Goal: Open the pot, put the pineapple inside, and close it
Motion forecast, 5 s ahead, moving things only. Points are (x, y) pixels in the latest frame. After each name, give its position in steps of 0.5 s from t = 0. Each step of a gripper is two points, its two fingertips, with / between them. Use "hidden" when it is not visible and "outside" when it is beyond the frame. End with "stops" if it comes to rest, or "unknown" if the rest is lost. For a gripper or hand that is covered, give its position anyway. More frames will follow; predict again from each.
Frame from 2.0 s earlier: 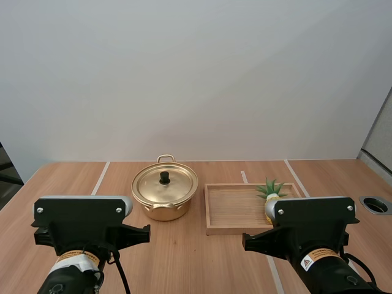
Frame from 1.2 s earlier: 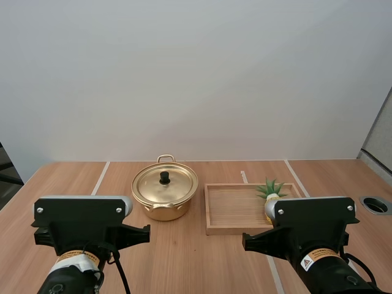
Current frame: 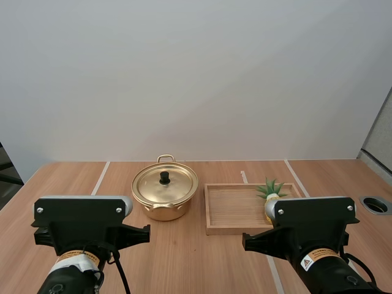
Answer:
robot's left gripper: (110, 208)/(110, 208) (110, 208)/(110, 208) (110, 208)/(110, 208) (110, 203)/(110, 203) (108, 140)/(108, 140) (75, 77)/(75, 77) (50, 17)/(50, 17) (68, 9)/(68, 9) (122, 61)/(122, 61) (138, 85)/(138, 85) (148, 93)/(148, 93)
robot's right gripper: (276, 219)/(276, 219) (276, 219)/(276, 219) (276, 219)/(276, 219) (277, 212)/(277, 212) (293, 151)/(293, 151) (351, 101)/(351, 101) (320, 43)/(320, 43) (301, 45)/(301, 45) (293, 89)/(293, 89) (298, 92)/(298, 92) (296, 102)/(296, 102)

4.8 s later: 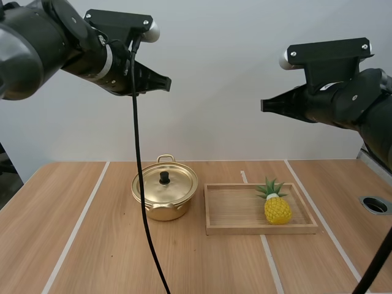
gold pot lid with black knob: (165, 183) (165, 183) (165, 183) (165, 183) (165, 183) (165, 183) (165, 183) (165, 182) (166, 178) (163, 121) (156, 61)
robot's left gripper: (144, 88)/(144, 88) (150, 97)/(152, 97) (140, 100)/(171, 105) (146, 128)/(173, 132) (153, 158)/(177, 162) (156, 168)/(178, 173) (157, 175)/(179, 179) (159, 176)/(178, 179) (163, 177)/(172, 178) (160, 112)/(169, 114) (148, 39)/(160, 43)
robot's right gripper: (296, 102)/(296, 102) (296, 102)/(296, 102) (291, 111)/(291, 111) (289, 120)/(289, 120) (287, 126)/(287, 126) (287, 126)/(287, 126) (287, 126)/(287, 126) (285, 130)/(285, 130) (284, 132)/(284, 132) (284, 133)/(284, 133) (281, 140)/(281, 140)

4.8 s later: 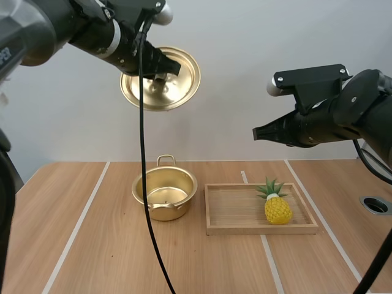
gold pot lid with black knob: (160, 78) (148, 34) (141, 7) stops
yellow toy pineapple: (276, 204) (276, 204) (276, 204) (276, 204) (276, 204) (276, 204) (276, 204) (275, 202) (274, 196) (274, 129) (273, 115)
robot's left gripper: (155, 72)/(166, 75) outside/(149, 2) outside stops
robot's right gripper: (283, 135)/(283, 135) (281, 143)/(281, 143) (279, 153)/(279, 153) (270, 163)/(281, 162) (262, 174)/(293, 170) (261, 200)/(291, 196) (263, 205)/(291, 201) (264, 210)/(289, 207) (264, 203)/(288, 200) (262, 131)/(290, 130) (260, 122)/(289, 120)

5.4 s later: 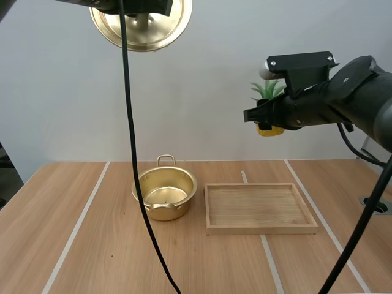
yellow toy pineapple: (269, 111) (237, 131) (204, 150) (171, 170) (169, 177) (168, 186) stops
robot's right gripper: (256, 119)/(284, 117) (187, 132)/(212, 120) (161, 162)/(183, 148) (164, 181)/(184, 168) (165, 191)/(184, 179) (157, 201)/(175, 188) (158, 202)/(176, 189) (157, 201)/(178, 188) (156, 200)/(177, 186) (145, 171)/(168, 158) (154, 125)/(180, 112)

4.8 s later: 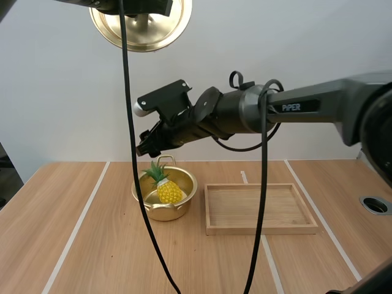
gold pot lid with black knob: (141, 7) (141, 7) (141, 7) (141, 7) (142, 10) (150, 53) (156, 98) (158, 128) (160, 158) (162, 172) (163, 180)
robot's left gripper: outside outside outside outside outside (147, 35)/(159, 39) (152, 107)/(163, 111) (155, 145)/(164, 149) (159, 156)/(167, 159) (161, 165)/(169, 168) (161, 172)/(169, 175)
robot's right gripper: (144, 148)/(168, 135) (178, 109)/(205, 100) (250, 69)/(284, 67) (275, 81)/(275, 81) (299, 58)/(299, 58) (296, 66)/(296, 66) (292, 75)/(292, 75) stops

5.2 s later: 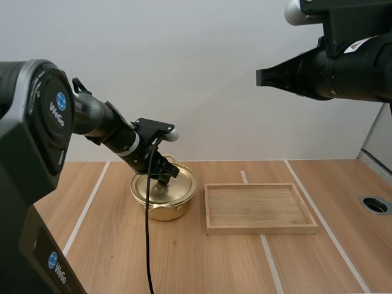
robot's left gripper: (162, 177)/(170, 180) (163, 178)/(171, 181) (159, 176)/(178, 182) (164, 154)/(186, 159) (151, 82)/(179, 93) (111, 27)/(153, 47) (81, 7)/(96, 15) (91, 122)/(91, 122) (112, 194)/(112, 194) (113, 210)/(113, 210) (113, 209)/(113, 209)
robot's right gripper: (292, 76)/(292, 76) (292, 76)/(292, 76) (292, 76)/(292, 76) (292, 77)/(292, 77) (287, 74)/(287, 74) (282, 72)/(282, 72) stops

